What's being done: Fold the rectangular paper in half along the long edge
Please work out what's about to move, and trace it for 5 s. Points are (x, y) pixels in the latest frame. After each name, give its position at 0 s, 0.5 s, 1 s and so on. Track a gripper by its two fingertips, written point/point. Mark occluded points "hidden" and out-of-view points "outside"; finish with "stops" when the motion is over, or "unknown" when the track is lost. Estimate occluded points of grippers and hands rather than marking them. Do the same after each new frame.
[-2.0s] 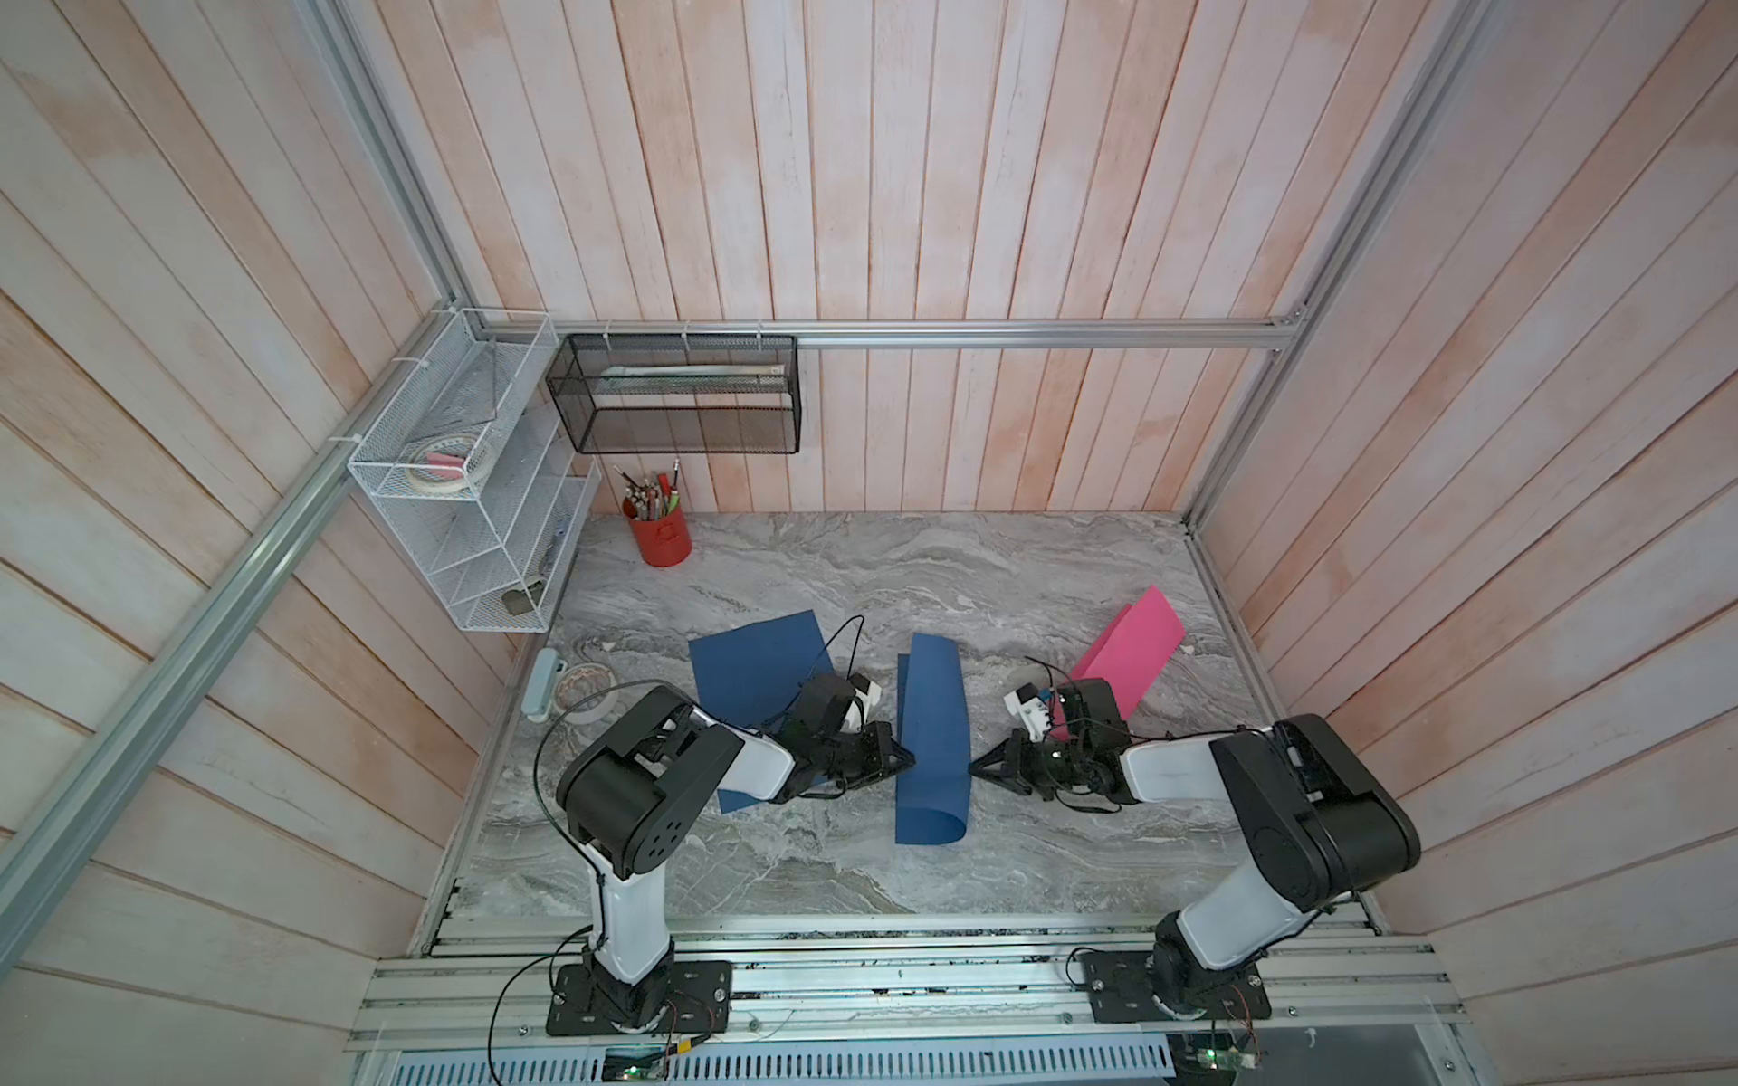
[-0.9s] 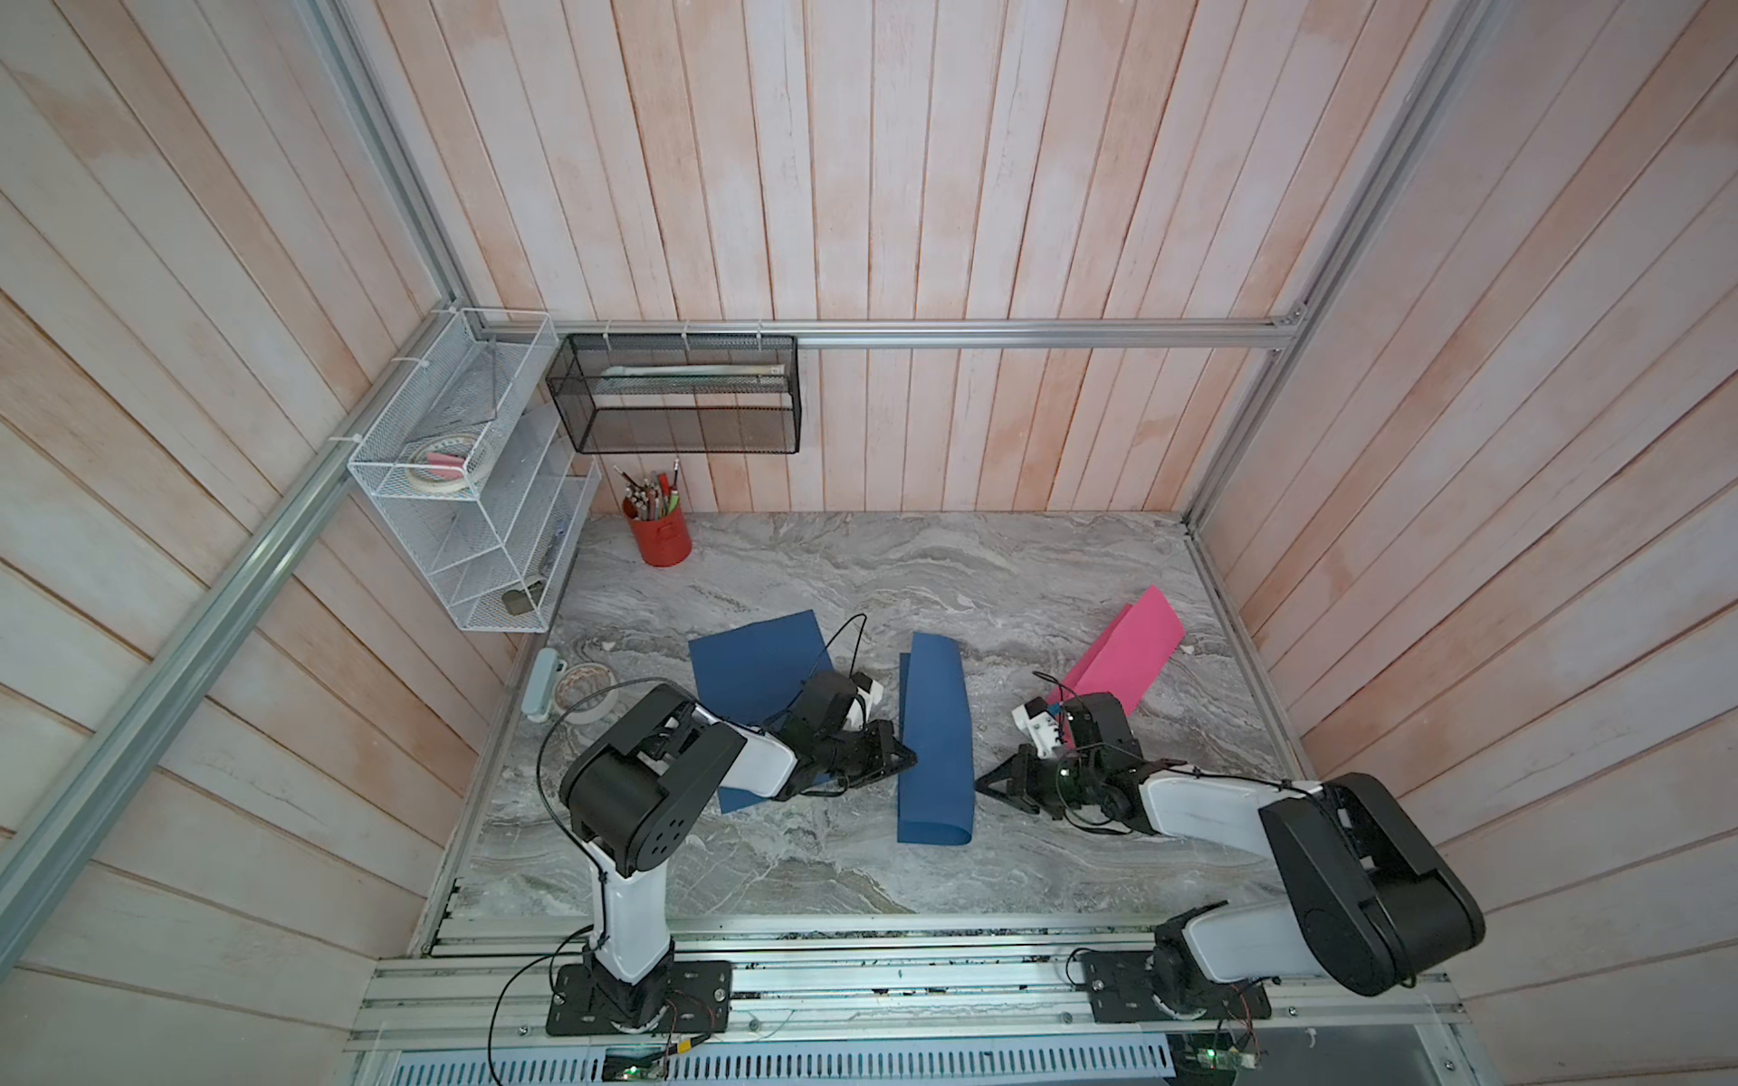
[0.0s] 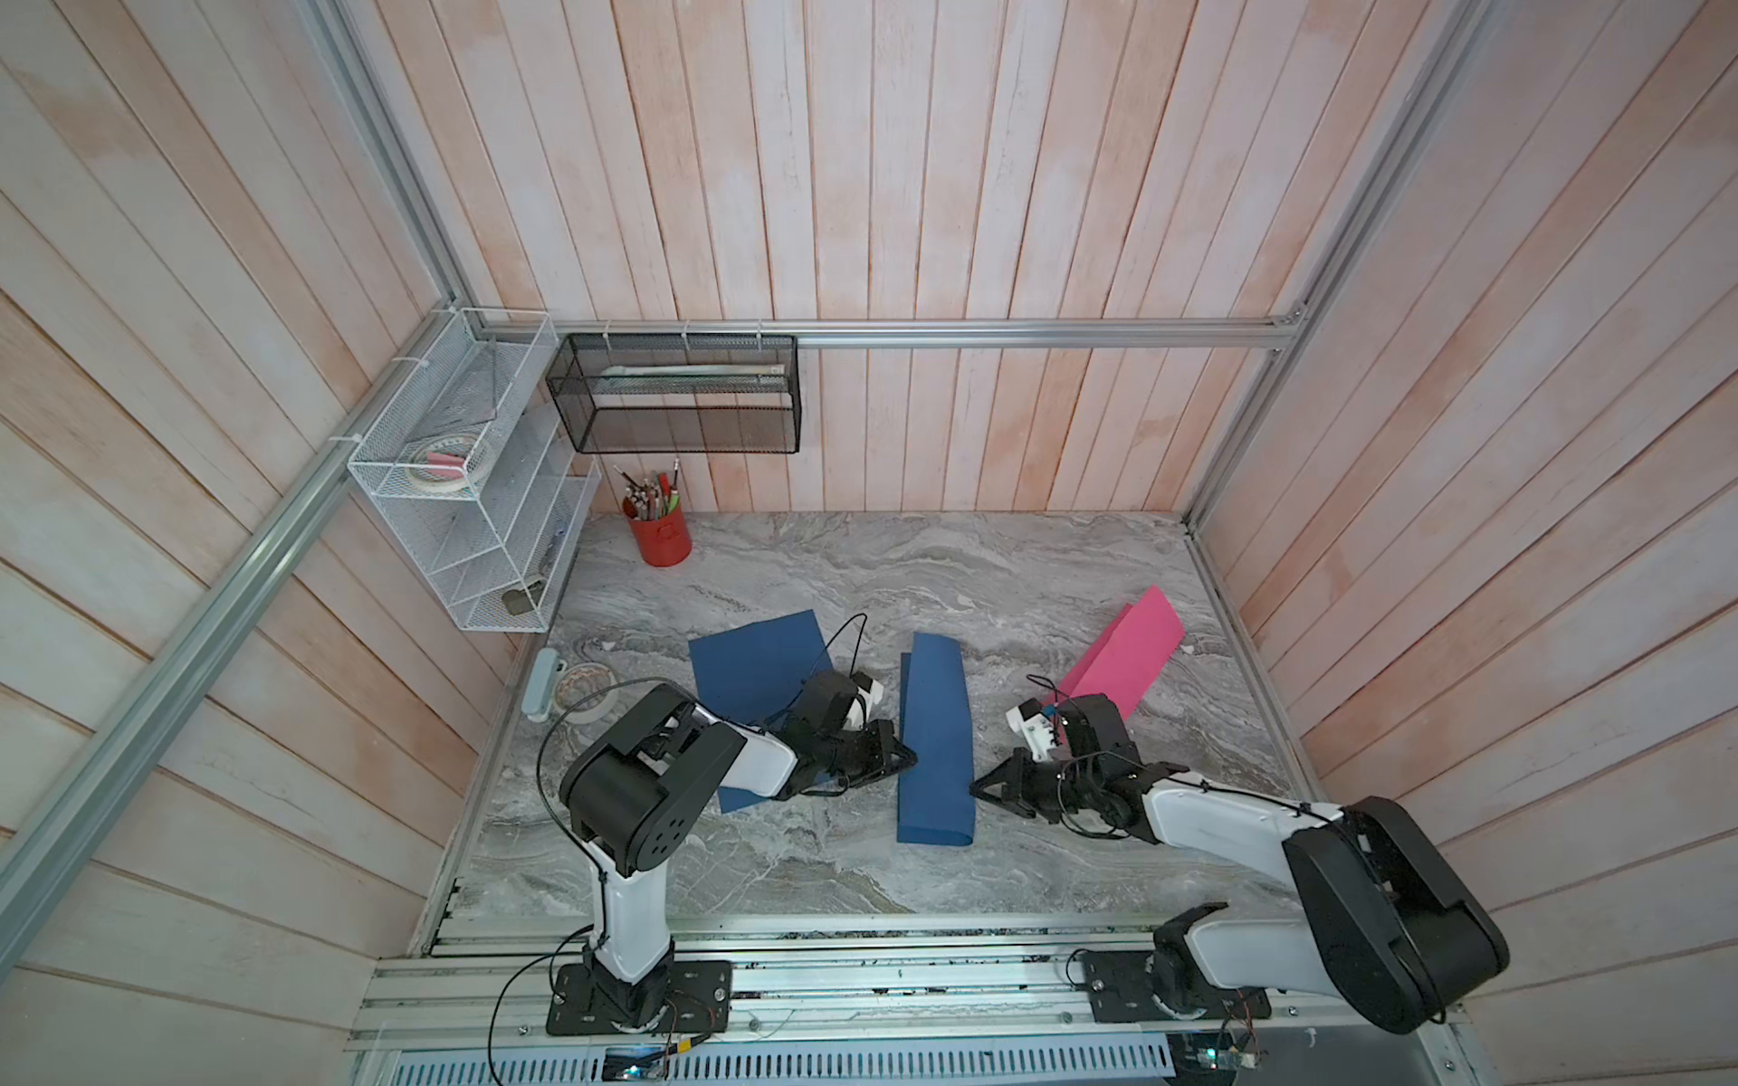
robot's left gripper: (915, 760)/(915, 760) (915, 760)/(915, 760) (915, 760)/(915, 760) (915, 760)/(916, 760) (917, 760)/(918, 760) (919, 760)/(919, 760) (919, 760)/(919, 760) (919, 760)/(919, 760) (916, 755)/(916, 755) (908, 689)/(908, 689) (916, 701)/(917, 701)
robot's right gripper: (972, 789)/(972, 789) (994, 817)/(994, 817) (960, 815)/(960, 815) (992, 824)/(992, 824) (966, 681)/(966, 681) (951, 682)/(951, 682) (936, 686)/(936, 686) (925, 690)/(925, 690) stops

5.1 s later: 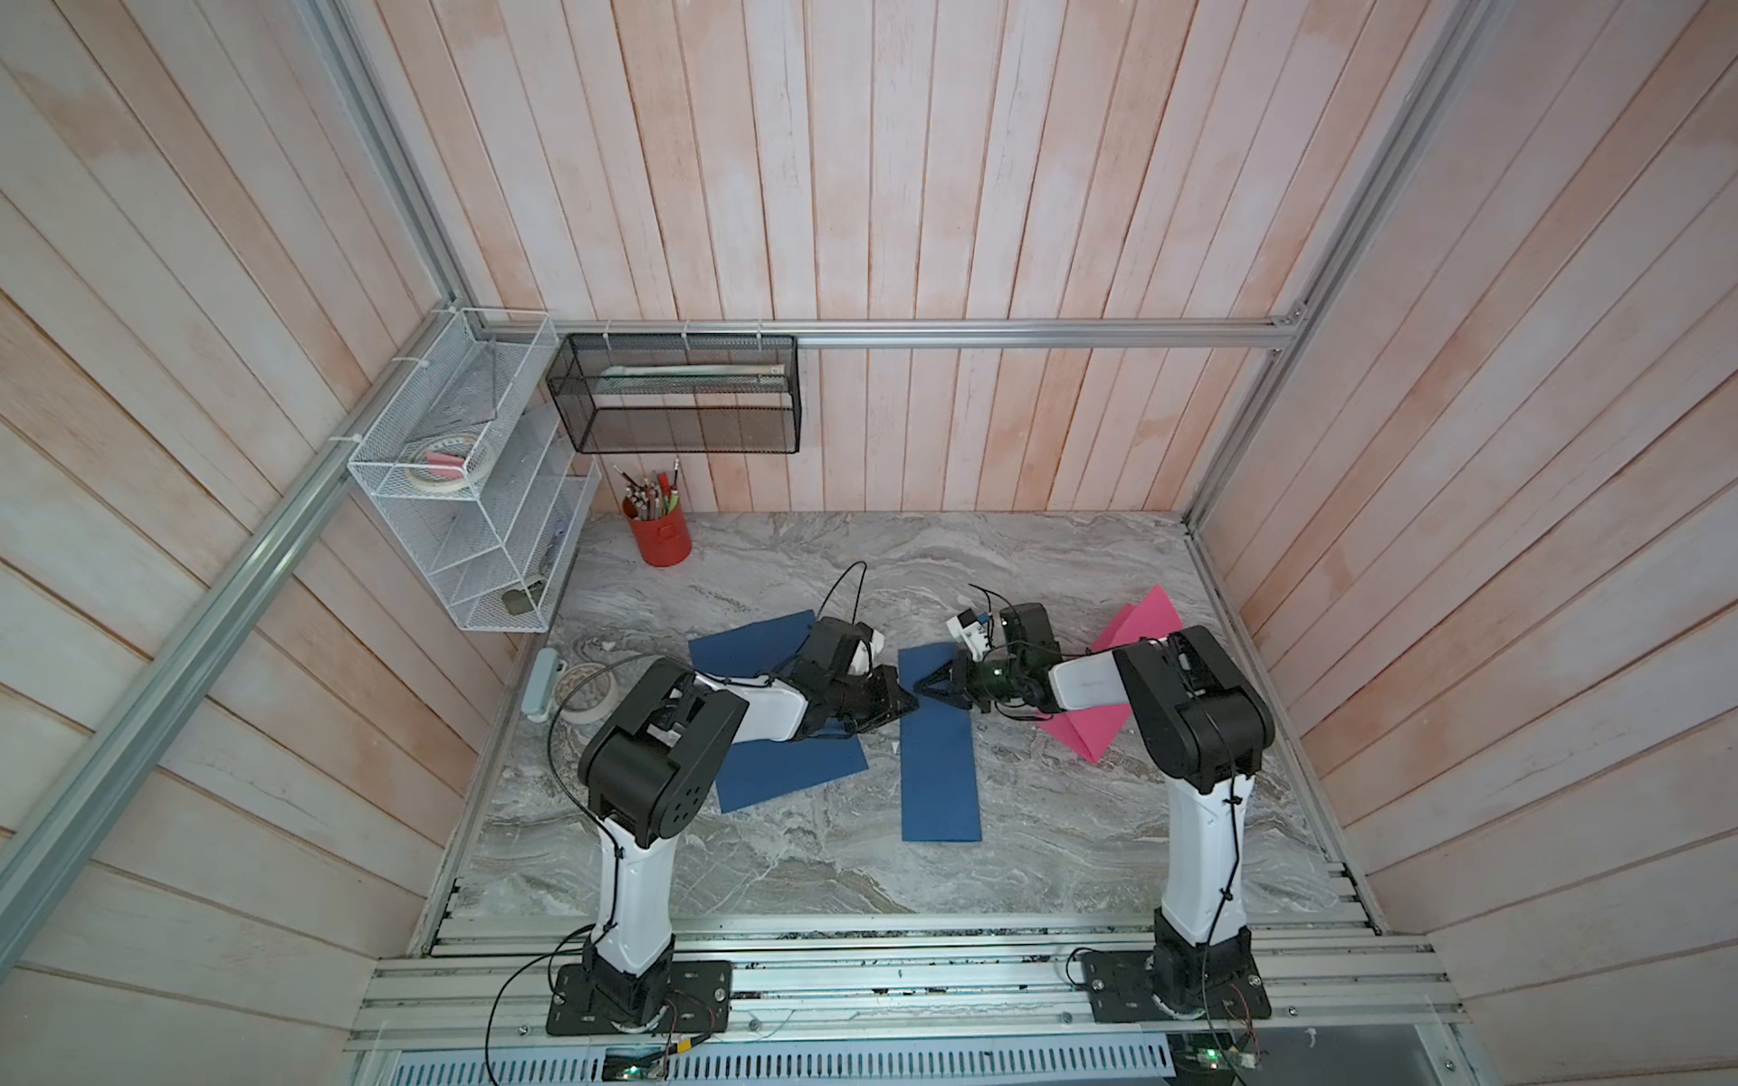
robot's right gripper: (915, 688)/(915, 688) (915, 688)/(916, 688) (937, 653)/(937, 653) (956, 687)/(956, 687) (987, 680)/(987, 680) (965, 699)/(965, 699) (985, 700)/(985, 700) (960, 674)/(960, 674) (986, 666)/(986, 666) (972, 658)/(972, 658) (971, 665)/(971, 665)

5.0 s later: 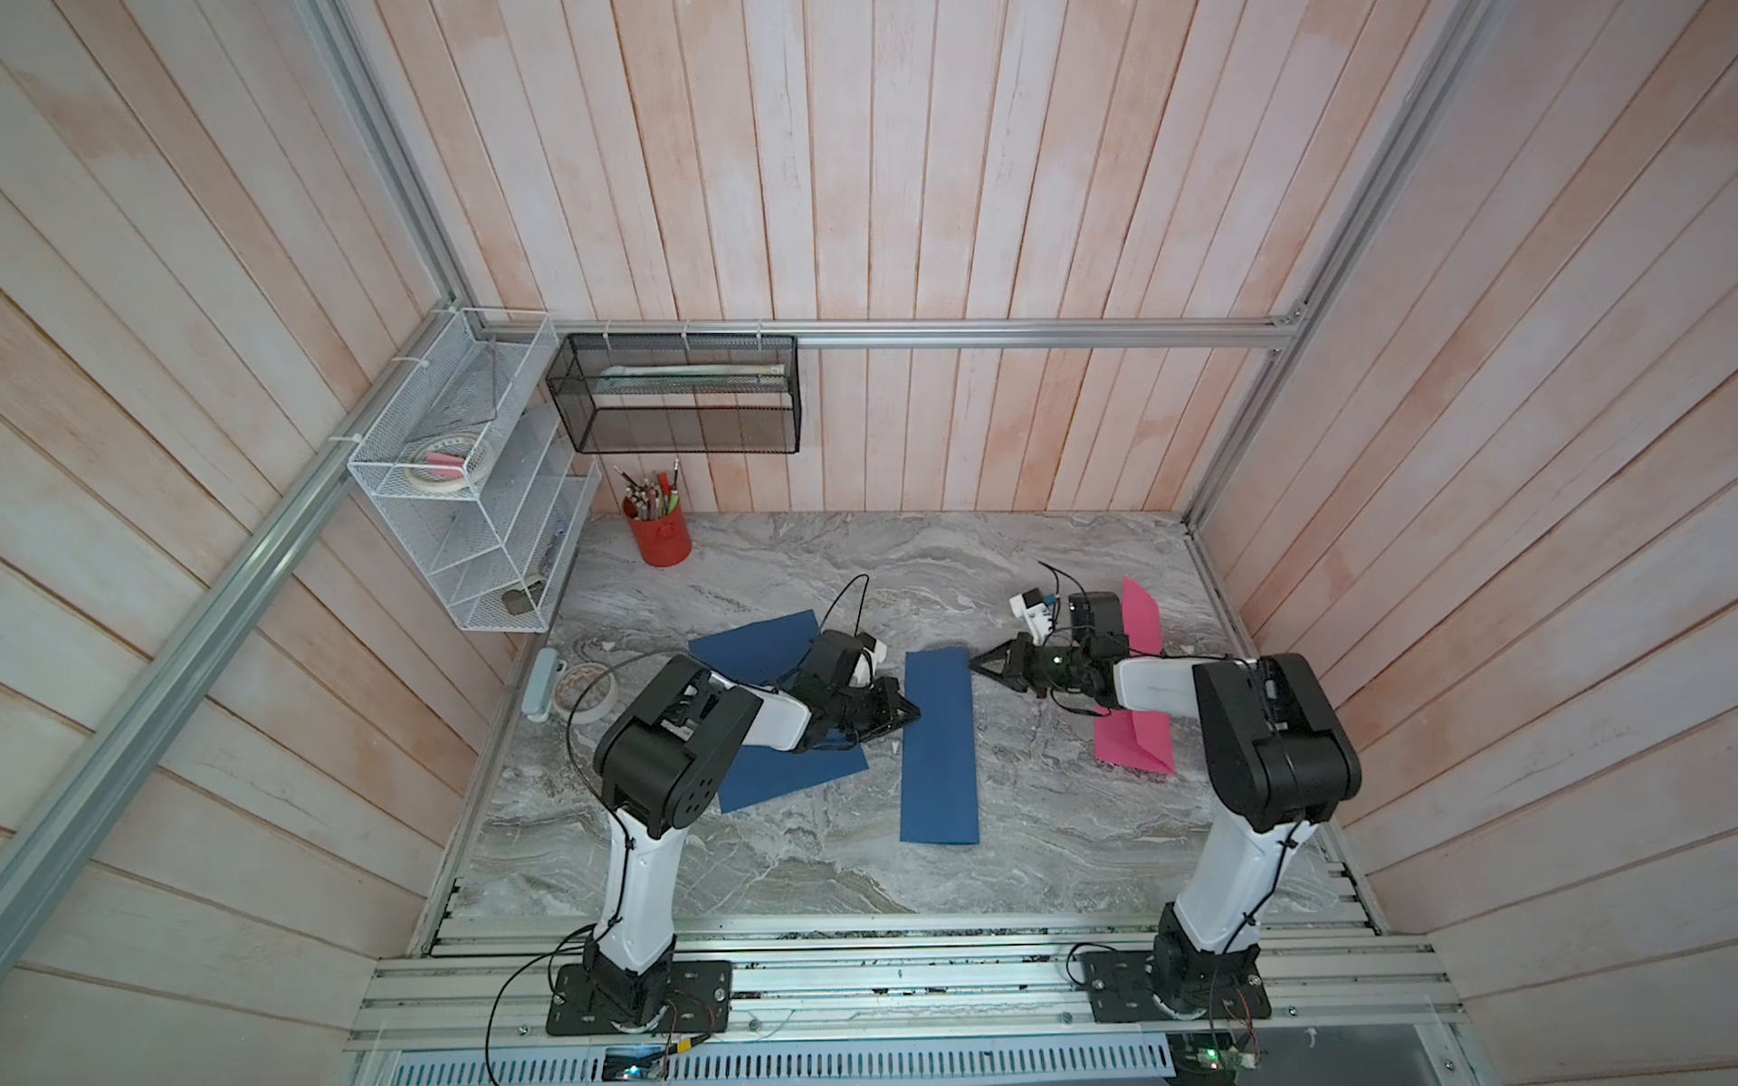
folded blue paper: (940, 747) (935, 750) (931, 752) (931, 750) (935, 750) (951, 727) (964, 690) (972, 667) stops
robot's left gripper: (919, 715)/(919, 715) (919, 716)/(919, 716) (921, 718)/(922, 718) (922, 718)/(922, 718) (922, 718)/(922, 718) (922, 718)/(922, 718) (892, 667)/(914, 652) (844, 637)/(866, 624) (779, 660)/(802, 645) (751, 710)/(757, 704) (773, 698)/(773, 698)
robot's right gripper: (971, 665)/(971, 665) (955, 744)/(969, 754) (954, 762)/(963, 768) (959, 767)/(959, 767) (960, 724)/(967, 731) (961, 706)/(961, 706) (978, 660)/(978, 660) (1003, 621)/(1014, 629) (1072, 603)/(1085, 612) (871, 678)/(885, 679) (848, 690)/(863, 692)

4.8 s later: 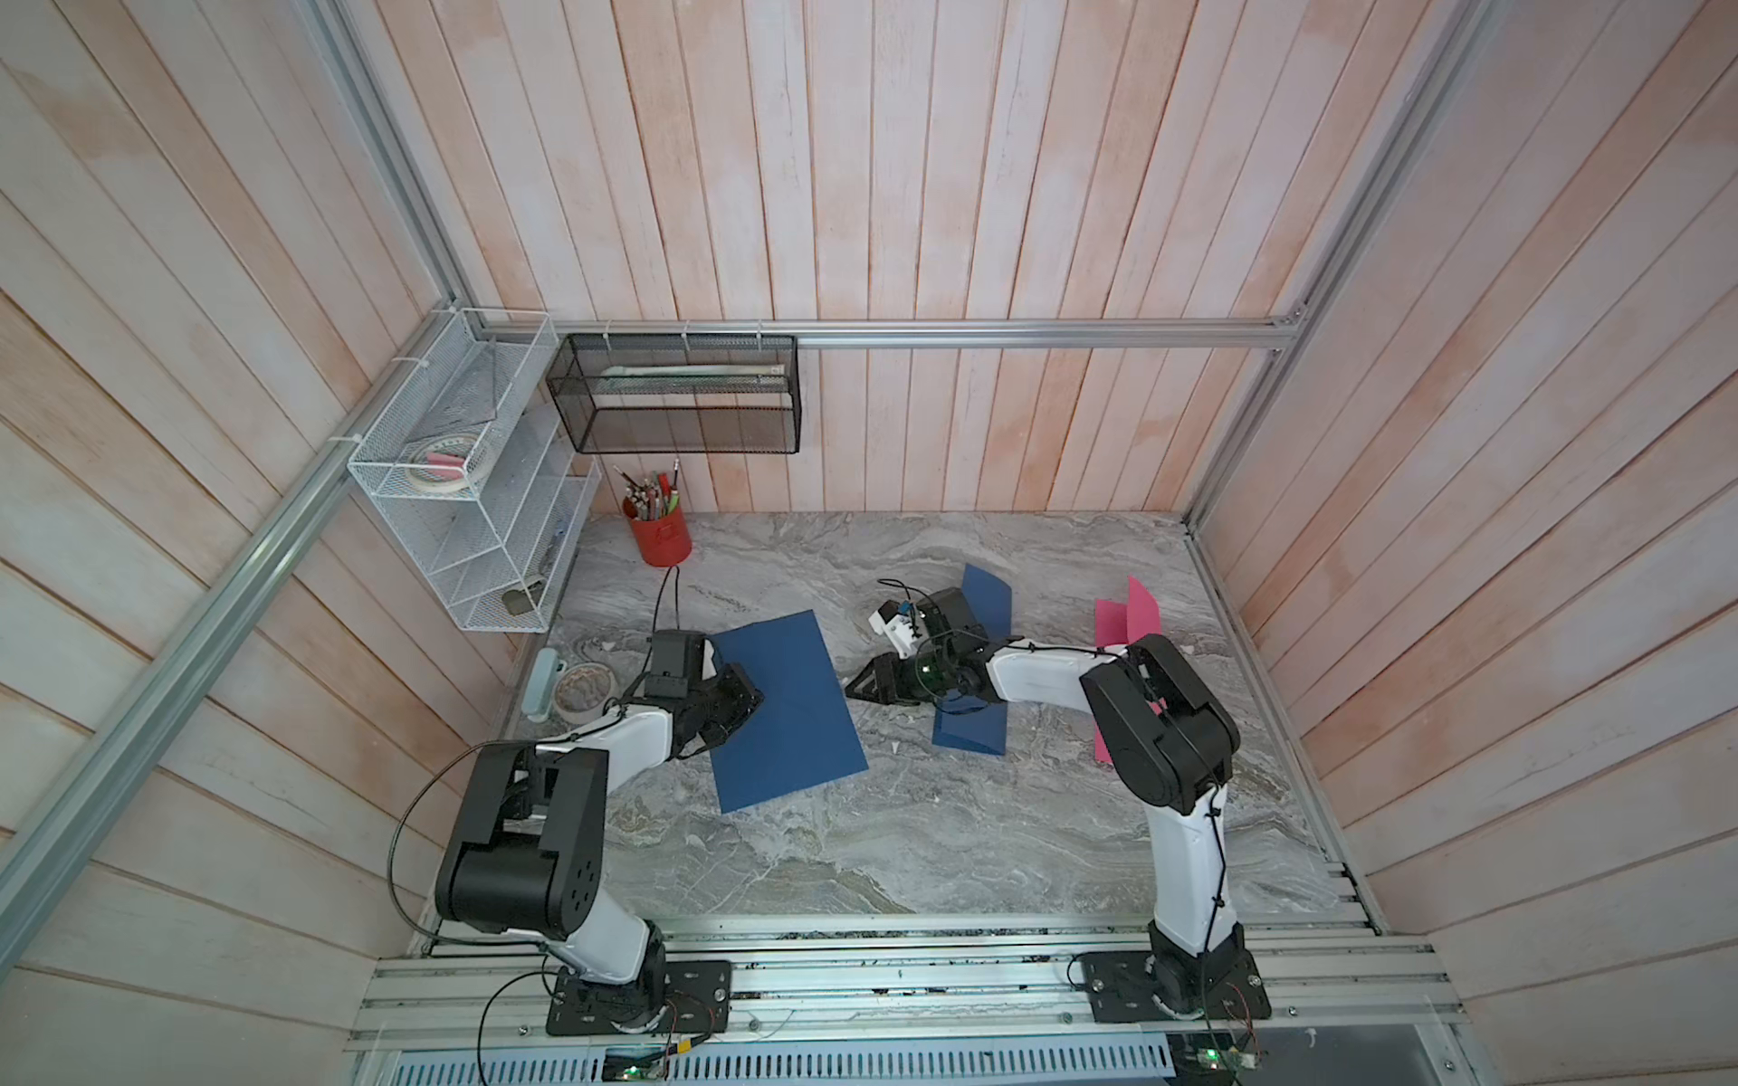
folded blue paper: (975, 662) (975, 662) (978, 662) (983, 660) (988, 660) (1011, 642) stops
blue paper sheet: (774, 711) (780, 713) (826, 741) (844, 771) stops
robot's left gripper: (763, 696)/(763, 696) (796, 701)/(796, 700) (843, 735)/(843, 735) (855, 757)/(855, 757) (852, 738)/(852, 738) (844, 740)/(845, 740) (857, 729)/(857, 729) (870, 741)/(870, 740) (859, 729)/(859, 729) (849, 756)/(849, 756) (866, 751)/(867, 751)
robot's right gripper: (846, 691)/(861, 693) (853, 699)/(869, 700) (880, 726)/(897, 730) (911, 743)/(931, 749) (927, 712)/(947, 720) (960, 671)/(980, 680) (945, 711)/(965, 719) (935, 752)/(954, 761) (913, 752)/(933, 760) (900, 746)/(921, 753) (884, 740)/(903, 747)

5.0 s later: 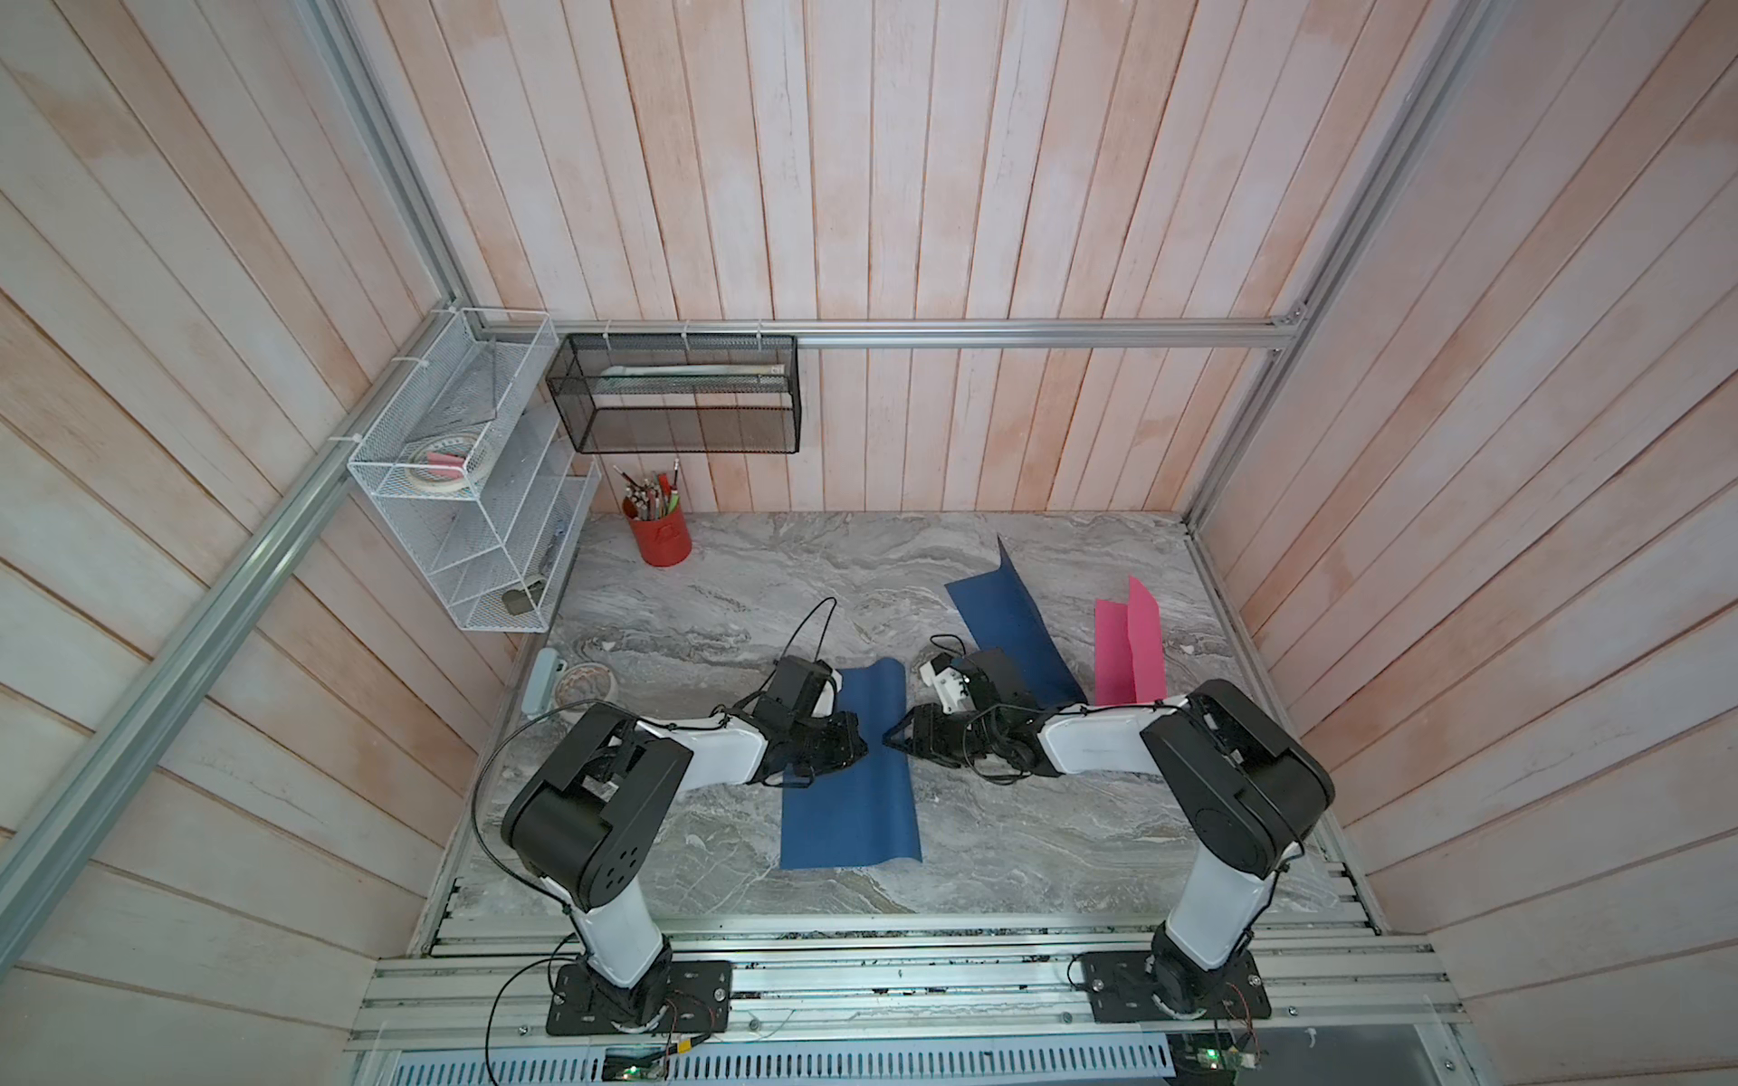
blue paper sheet: (847, 766) (850, 763) (860, 761) (868, 762) (873, 763) (891, 756) (900, 752) (897, 752) (885, 752) stops
robot's right gripper: (884, 740)/(903, 747) (866, 763)/(883, 771) (882, 749)/(896, 755) (911, 760)/(920, 762) (926, 749)/(928, 750) (950, 751)/(950, 751) (954, 741)/(954, 741) (949, 735)/(950, 735) (905, 730)/(905, 730) (878, 747)/(878, 747) (865, 745)/(866, 745)

